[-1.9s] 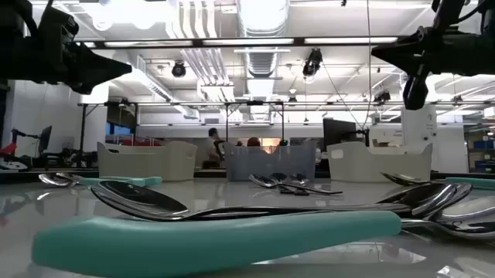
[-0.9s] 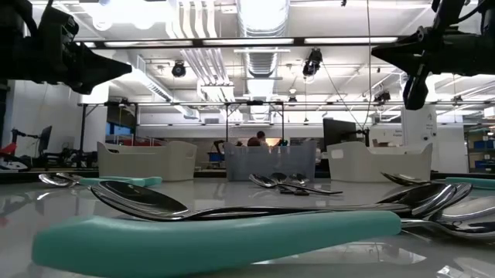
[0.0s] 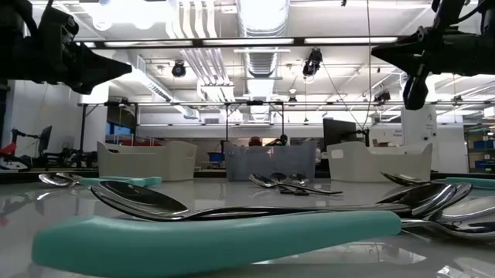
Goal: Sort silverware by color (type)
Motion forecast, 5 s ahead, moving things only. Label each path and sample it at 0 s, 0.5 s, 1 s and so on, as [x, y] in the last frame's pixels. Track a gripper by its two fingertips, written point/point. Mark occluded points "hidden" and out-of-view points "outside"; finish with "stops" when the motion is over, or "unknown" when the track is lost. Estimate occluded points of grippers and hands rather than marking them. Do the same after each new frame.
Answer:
robot's right gripper: [366, 68]/[366, 68] [366, 68]/[366, 68] [366, 68]/[366, 68] [366, 68]/[366, 68] [366, 68]/[366, 68] [366, 67]/[366, 67] [367, 67]/[367, 67] [368, 59]/[368, 59] [363, 74]/[363, 74] [368, 96]/[368, 96] [357, 89]/[357, 89]

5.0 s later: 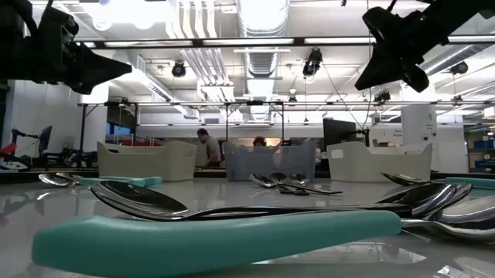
robot's right gripper: [357, 89]/[357, 89] [359, 98]/[361, 100] [338, 121]/[345, 126] [304, 139]/[310, 143] [297, 162]/[305, 164] [293, 179]/[300, 180] [283, 177]/[290, 179] [281, 178]/[288, 179] [288, 185]/[295, 186] [296, 191]/[301, 191] [294, 188]/[297, 188]

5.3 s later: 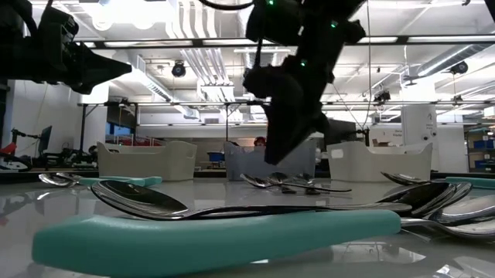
large silver spoon: [292, 185] [292, 185] [292, 185] [292, 185] [291, 185] [268, 151] [261, 133] [271, 137] hidden hidden hidden
robot's right gripper: [268, 160]/[271, 161] [277, 156]/[281, 157] [290, 167]/[295, 168] [297, 198]/[300, 197] [304, 210]/[304, 210] [270, 145]/[270, 145] [267, 133]/[267, 133] [277, 144]/[279, 144] [276, 132]/[280, 133] [300, 133]/[303, 132] [419, 156]/[420, 153]

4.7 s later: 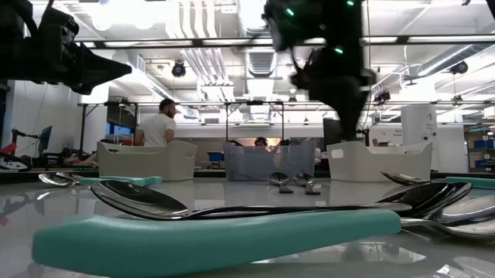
teal-handled spoon: [439, 182] [439, 182] [439, 182] [439, 182] [439, 182] [435, 177] [413, 156] [392, 144] [370, 133] [355, 127] [352, 128]
robot's left gripper: [131, 72]/[131, 72] [131, 72]/[131, 72] [131, 72]/[131, 72] [131, 72]/[131, 72] [131, 72]/[131, 72] [131, 72]/[131, 72] [131, 72]/[131, 72] [131, 72]/[131, 72] [131, 72]/[131, 72] [130, 50]/[130, 50] [125, 30]/[125, 30]
robot's right gripper: [357, 138]/[358, 136] [437, 160]/[439, 158] [439, 169]/[443, 168] [431, 181]/[438, 177] [432, 191]/[436, 189] [430, 188]/[430, 188] [387, 143]/[387, 143] [349, 103]/[349, 103] [344, 113]/[344, 113] [337, 121]/[337, 121] [336, 121]/[336, 121]

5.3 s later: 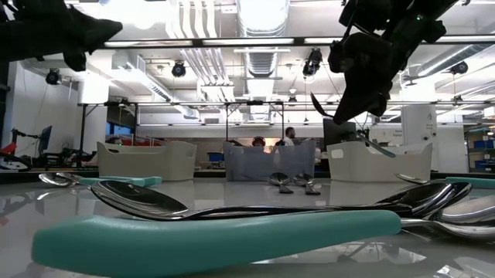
teal-handled spoon: [352, 128] [318, 103] [292, 74] [261, 61] [236, 69] [223, 72] [212, 75] [212, 75] [211, 76] [201, 80] [164, 103]
robot's left gripper: [122, 26]/[122, 26] [134, 42]/[134, 42] [150, 73]/[152, 67] [161, 78]/[162, 67] [187, 81]/[190, 75] [194, 94]/[200, 89] [217, 90]/[225, 88] [216, 90]/[218, 90] [217, 91]/[217, 91] [203, 97]/[203, 97] [158, 117]/[158, 117]
robot's right gripper: [335, 121]/[335, 121] [304, 90]/[304, 90] [286, 62]/[286, 62] [265, 59]/[265, 59] [230, 68]/[230, 68] [216, 66]/[216, 66] [213, 66]/[213, 66] [213, 65]/[213, 65] [213, 64]/[214, 65] [233, 65]/[240, 68] [265, 73]/[269, 75]

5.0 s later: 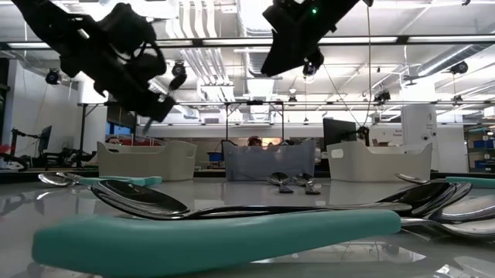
teal-handled spoon: [164, 103] [147, 131] hidden hidden hidden hidden hidden hidden hidden hidden hidden
robot's left gripper: [158, 117]/[158, 117] [140, 142]/[140, 142] [140, 148]/[142, 151] [165, 127]/[167, 131] [158, 123]/[154, 124] [143, 151]/[139, 154] [152, 154]/[148, 157] [159, 176]/[153, 183] [166, 188]/[158, 198] [156, 191]/[150, 199] [152, 198]/[151, 201]
robot's right gripper: [265, 73]/[269, 75] [267, 88]/[271, 89] [277, 95]/[280, 96] [306, 81]/[308, 82] [335, 88]/[337, 89] [341, 98]/[343, 99] [336, 96]/[338, 97] stops

